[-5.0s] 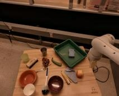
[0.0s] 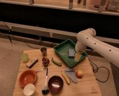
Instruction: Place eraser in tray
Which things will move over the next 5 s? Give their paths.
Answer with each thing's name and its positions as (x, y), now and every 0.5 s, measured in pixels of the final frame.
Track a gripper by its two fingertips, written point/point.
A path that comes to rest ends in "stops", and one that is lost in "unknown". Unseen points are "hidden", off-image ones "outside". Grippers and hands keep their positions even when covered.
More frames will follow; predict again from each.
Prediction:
robot's right gripper: (76, 61)/(76, 49) (72, 61)/(71, 47) (67, 62)/(66, 47) (62, 62)/(60, 48) (58, 64)/(57, 50) (57, 65)/(55, 50) (51, 65)/(47, 51) (45, 66)/(40, 53) (43, 67)/(37, 54) (42, 67)/(36, 55) (41, 67)/(34, 55)

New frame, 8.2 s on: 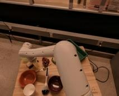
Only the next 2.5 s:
robot's right gripper: (38, 68)/(33, 59) (39, 68)/(34, 59) (34, 64)/(28, 54) (35, 63)/(29, 54) (36, 64)/(31, 55) (38, 65)/(32, 56)

